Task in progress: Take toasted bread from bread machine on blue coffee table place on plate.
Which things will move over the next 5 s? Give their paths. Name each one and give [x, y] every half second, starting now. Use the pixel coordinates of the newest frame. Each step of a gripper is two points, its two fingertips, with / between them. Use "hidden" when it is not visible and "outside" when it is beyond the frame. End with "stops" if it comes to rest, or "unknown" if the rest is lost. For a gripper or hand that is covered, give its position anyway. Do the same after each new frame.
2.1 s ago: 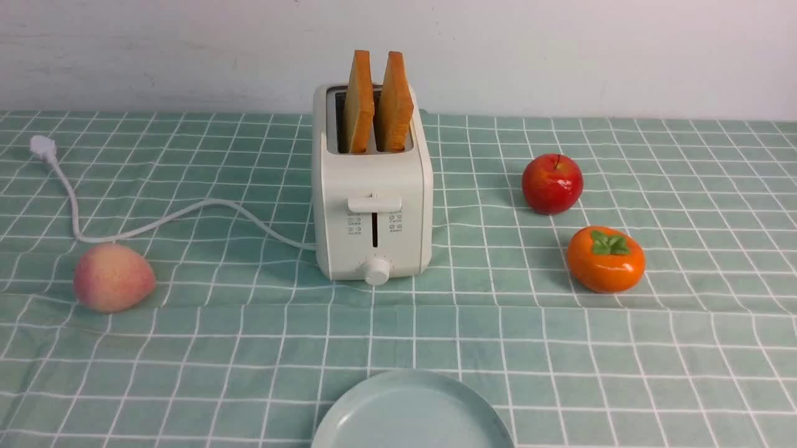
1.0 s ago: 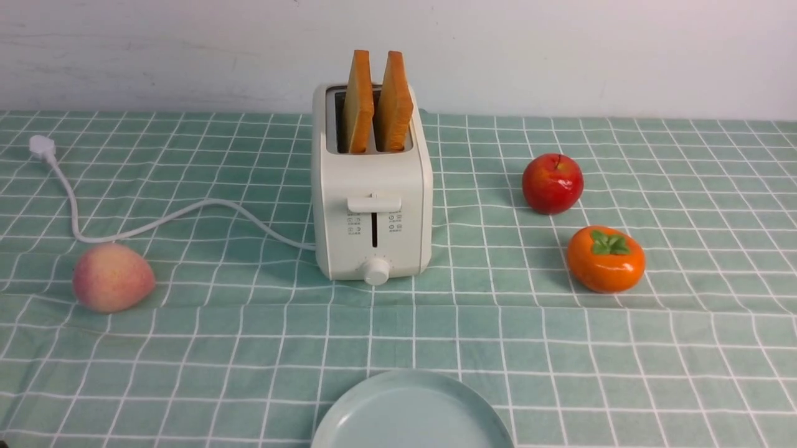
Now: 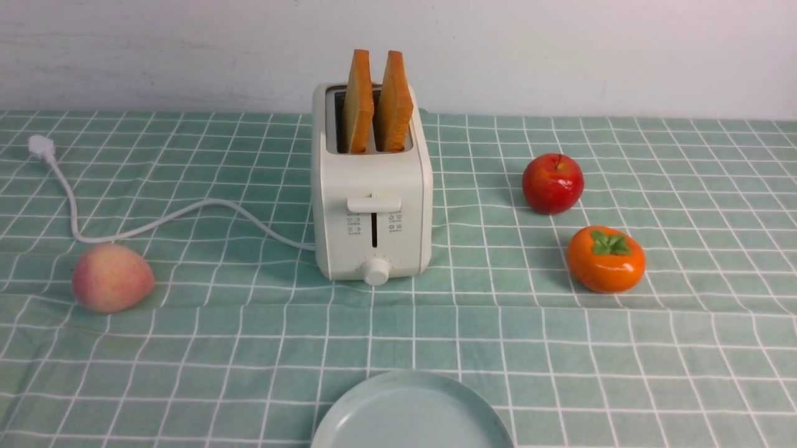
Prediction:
toasted bread slice: [395, 107] [395, 107] [395, 107] [395, 107] [396, 106] [447, 82] [464, 186] [387, 401] [404, 420] [421, 439] [421, 439]
robot's left gripper: outside outside outside [41, 333]/[75, 322] [39, 356]/[74, 345] [39, 356]/[74, 345] [39, 356]/[74, 345] [44, 357]/[79, 346] [67, 355]/[99, 342] [83, 217]/[115, 204] [239, 73]/[292, 64]
robot's right gripper: outside outside [708, 200]/[735, 210] [418, 104]/[452, 105] [390, 99]/[423, 99] [426, 29]/[432, 28] [512, 180]/[519, 178] [408, 384]/[413, 385] [437, 437]/[466, 425] [508, 366]/[548, 336] [632, 360]/[672, 329]

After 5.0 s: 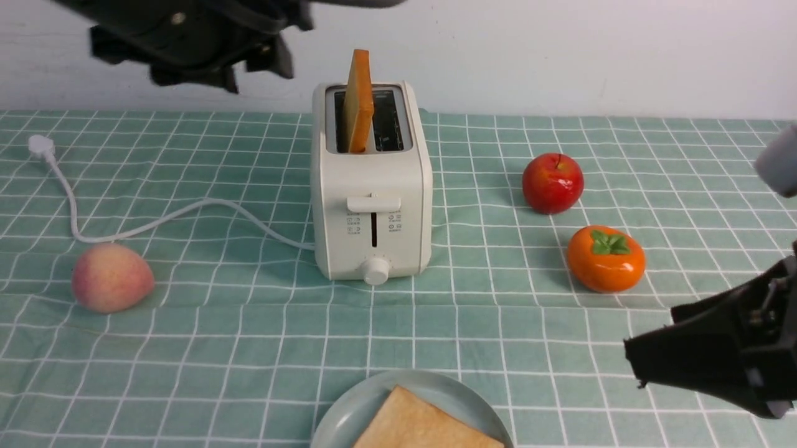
toasted bread slice: [360, 107] [360, 107] [360, 107] [286, 27] [383, 240] [454, 407] [421, 401] [401, 408] stops
robot's left gripper: [239, 73]/[292, 64] [328, 98]/[375, 99] [352, 112]/[375, 112] outside [364, 199]/[377, 203] [420, 442]/[430, 443] [390, 406]/[445, 404] [262, 291]/[323, 295] [135, 384]/[135, 384] outside outside
robot's right gripper: [632, 360]/[672, 329] [647, 359]/[687, 326] [649, 361]/[690, 327] [651, 359]/[691, 325] [650, 344]/[692, 311] [649, 339]/[692, 306] [650, 339]/[692, 306] [652, 352]/[694, 318] [661, 288]/[666, 285] [763, 279]/[763, 279] [769, 343]/[769, 343]

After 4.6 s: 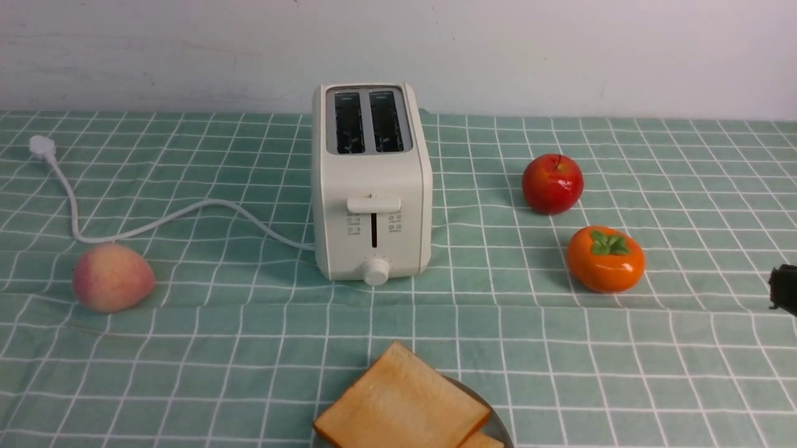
robot's right gripper: [775, 285]/[775, 285] [766, 352]/[766, 352] [765, 352]/[767, 352] [764, 353]/[767, 352] [763, 353]/[769, 352] [762, 354]/[769, 352] [761, 355]/[770, 352] [760, 355]/[771, 352] [758, 356]/[772, 351] outside outside

